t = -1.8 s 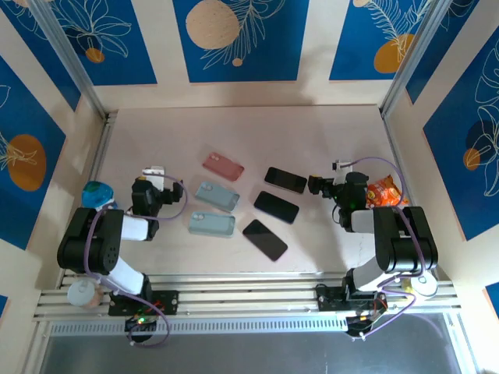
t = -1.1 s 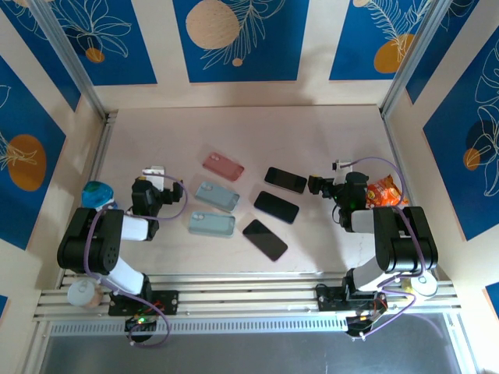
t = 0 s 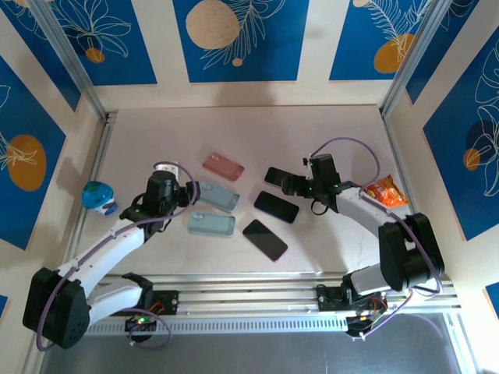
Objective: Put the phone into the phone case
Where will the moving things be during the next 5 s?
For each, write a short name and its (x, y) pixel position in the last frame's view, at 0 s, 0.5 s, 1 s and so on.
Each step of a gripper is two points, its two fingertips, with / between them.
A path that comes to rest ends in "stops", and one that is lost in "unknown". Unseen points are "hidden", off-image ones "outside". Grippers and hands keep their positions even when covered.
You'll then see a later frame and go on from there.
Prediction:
black phone with blue edge: (276, 206) (276, 206) (273, 209) (272, 210) (272, 208) (271, 206) (271, 205) (266, 203) (264, 201) stops
robot's left gripper: (170, 180)/(191, 177) (173, 183)/(194, 180) (174, 183)/(195, 180) (176, 183)/(194, 181) (178, 185)/(196, 183) (181, 186)/(201, 184) (203, 192)/(219, 191) (229, 188)/(241, 185) (242, 184)/(253, 181) (248, 184)/(256, 181) (256, 180)/(257, 180)
robot's right gripper: (294, 179)/(318, 182) (281, 191)/(303, 195) (274, 203)/(297, 205) (265, 199)/(289, 194) (265, 204)/(288, 197) (267, 203)/(281, 197) (268, 197)/(281, 191) (260, 194)/(274, 188) stops

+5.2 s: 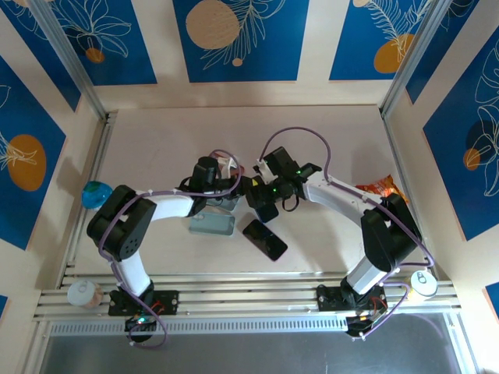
black phone with blue edge: (263, 199) (254, 178) (261, 169) (266, 168) (267, 170) (266, 175) (264, 183) (260, 190) (254, 194) (247, 197) (237, 195)
light blue phone case: (217, 196) (217, 196) (217, 196) (217, 196) (217, 196) (217, 196) (217, 196) (218, 197) (223, 198) (226, 199) (228, 199)
robot's left gripper: (257, 179)/(258, 179) (244, 162)/(246, 161) (245, 154)/(245, 153) (251, 156)/(252, 155) (250, 155)/(251, 154) (230, 158)/(235, 150) (188, 173)/(202, 164) (194, 184)/(208, 178) (203, 191)/(216, 183) (201, 185)/(212, 178) (195, 185)/(203, 179)
robot's right gripper: (256, 193)/(275, 187) (281, 185)/(297, 190) (284, 170)/(292, 178) (282, 166)/(286, 172) (282, 163)/(283, 164) (286, 168)/(287, 168) (283, 180)/(283, 180) (281, 182)/(282, 183) (280, 186)/(281, 187) (258, 187)/(259, 187) (242, 187)/(243, 187)

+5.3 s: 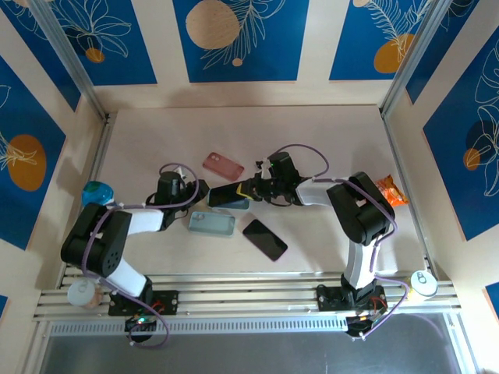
robot's left gripper: (198, 184)/(204, 179) (202, 185)/(208, 180) (205, 186)/(211, 181) (205, 186)/(211, 181) (206, 185)/(212, 181) (208, 181)/(214, 177) (209, 178)/(215, 174) (209, 178)/(216, 175) (215, 182)/(221, 178) (215, 188)/(221, 185) (214, 189)/(220, 186)
robot's right gripper: (242, 185)/(243, 186) (244, 185)/(245, 186) (241, 186)/(242, 186) (240, 186)/(241, 187) (239, 187)/(245, 191) (232, 181)/(247, 189) (234, 180)/(252, 188) (235, 182)/(254, 188) (237, 182)/(257, 187) (251, 191)/(252, 191) (250, 190)/(250, 190)

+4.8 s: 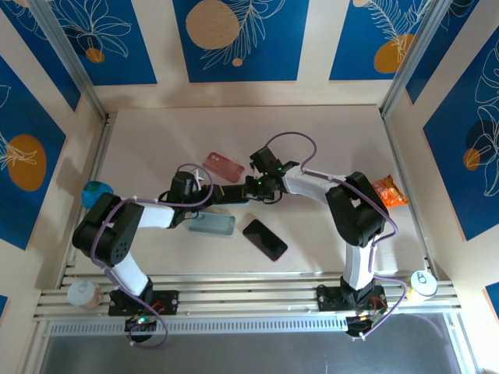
robot's right gripper: (251, 190)/(251, 190) (251, 192)/(251, 192) (251, 192)/(251, 192) (250, 194)/(250, 194) (250, 196)/(250, 196) (249, 196)/(249, 196) (246, 186)/(246, 186) (250, 195)/(250, 195) (250, 197)/(250, 197) (250, 201)/(250, 201) (249, 203)/(249, 203)

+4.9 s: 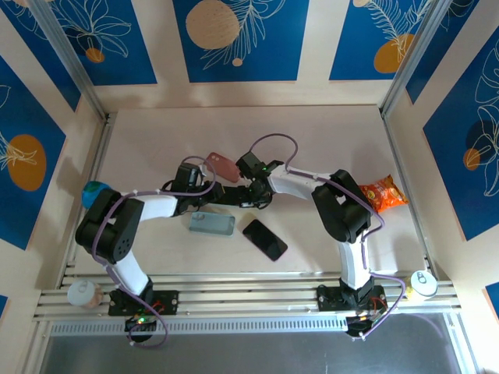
black phone with blue edge: (229, 196) (231, 198) (231, 198) (230, 198) (231, 198) (230, 198) (230, 198) (250, 196) (255, 192) stops
light blue phone case: (229, 196) (231, 199) (231, 199) (230, 199) (231, 199) (230, 199) (230, 199) (250, 196) (255, 192) stops
robot's left gripper: (215, 188)/(221, 185) (216, 186)/(222, 183) (214, 186)/(221, 183) (214, 186)/(221, 183) (214, 186)/(221, 183) (214, 186)/(221, 183) (215, 186)/(222, 183) (243, 178)/(250, 176) (257, 169)/(264, 168) (246, 158)/(253, 155) (228, 158)/(235, 155)
robot's right gripper: (250, 201)/(250, 201) (250, 177)/(250, 177) (257, 192)/(257, 192) (258, 193)/(258, 193) (255, 188)/(255, 188) (255, 192)/(255, 192) (256, 193)/(256, 193) (275, 197)/(275, 197) (277, 200)/(277, 200) (267, 192)/(267, 192) (264, 186)/(264, 186)

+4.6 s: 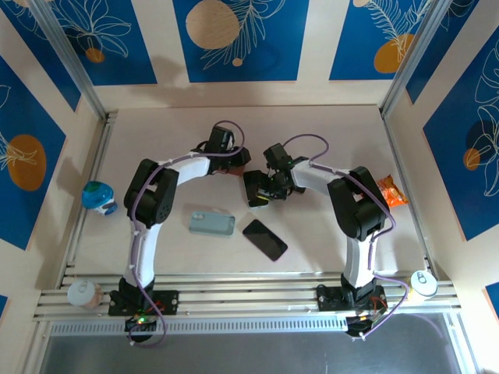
black phone with blue edge: (255, 189) (255, 189) (255, 189) (254, 185) (251, 170) (249, 164) stops
light blue phone case: (255, 189) (255, 189) (255, 189) (254, 186) (251, 171) (249, 164) stops
robot's left gripper: (241, 155)/(248, 152) (226, 161)/(233, 158) (218, 161)/(226, 157) (215, 168)/(223, 165) (214, 168)/(222, 164) (212, 167)/(220, 164) (208, 170)/(217, 166) (207, 174)/(216, 170) (207, 176)/(215, 173) stops
robot's right gripper: (266, 190)/(266, 190) (263, 185)/(263, 185) (264, 203)/(264, 203) (260, 202)/(260, 202) (254, 182)/(254, 182) (255, 179)/(255, 179) (301, 154)/(301, 154) (302, 170)/(302, 170) (297, 184)/(298, 184) (276, 178)/(298, 175) (276, 185)/(299, 177)

